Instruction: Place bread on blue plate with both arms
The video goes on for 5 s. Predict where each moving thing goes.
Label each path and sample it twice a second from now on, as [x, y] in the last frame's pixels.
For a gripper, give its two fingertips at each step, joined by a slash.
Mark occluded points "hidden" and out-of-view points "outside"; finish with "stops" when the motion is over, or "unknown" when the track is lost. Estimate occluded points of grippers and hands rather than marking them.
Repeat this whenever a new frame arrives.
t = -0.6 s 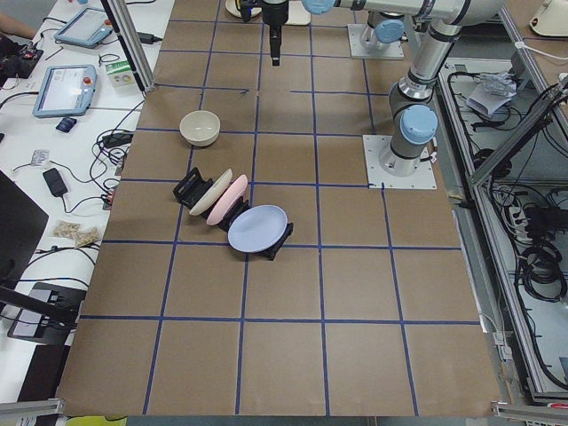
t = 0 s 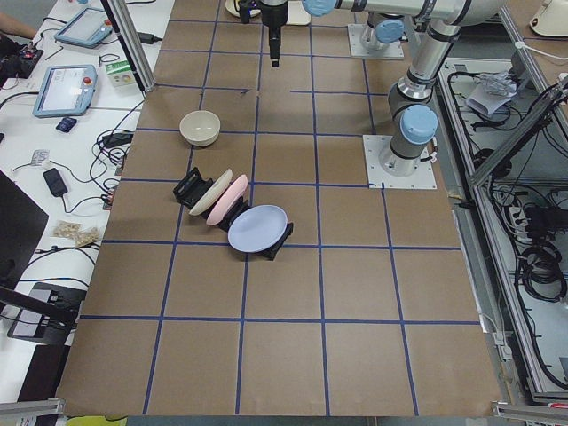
blue plate: [257, 228] [257, 228] [257, 228] [257, 228] [257, 228] [257, 228] [257, 228] [257, 228] [259, 226] [262, 220] [279, 173]
robot's left gripper: [275, 68]/[276, 50] [277, 116]/[269, 96] [284, 185]/[267, 166] [289, 229]/[269, 212] [289, 249]/[271, 234] [287, 253]/[271, 239] [283, 251]/[268, 239] [276, 246]/[273, 243] [273, 245]/[273, 245] [279, 235]/[279, 235] [301, 198]/[301, 198]

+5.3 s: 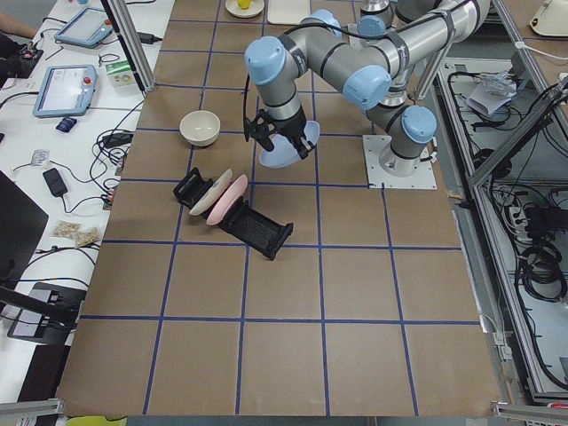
blue plate: [289, 145] [279, 121] [269, 97] [265, 85] stops
yellow ridged bread: hidden hidden hidden [263, 18] [263, 36] [263, 54] [264, 70] [266, 80] [266, 82] stops
robot's left gripper: [304, 157]/[304, 157] [284, 114]/[284, 114] [272, 100]/[272, 100] [270, 102]/[270, 102] [271, 100]/[271, 100] [265, 103]/[262, 88] [263, 92]/[261, 75] [258, 70]/[259, 54] [258, 76]/[257, 58] [259, 76]/[262, 59] [260, 77]/[263, 60]
robot's right gripper: outside outside outside [256, 23]/[257, 21] [255, 42]/[255, 40] [255, 55]/[256, 54] [259, 70]/[259, 69] [263, 82]/[263, 81] [263, 86]/[265, 78] [260, 81]/[263, 68] [259, 40]/[261, 28]

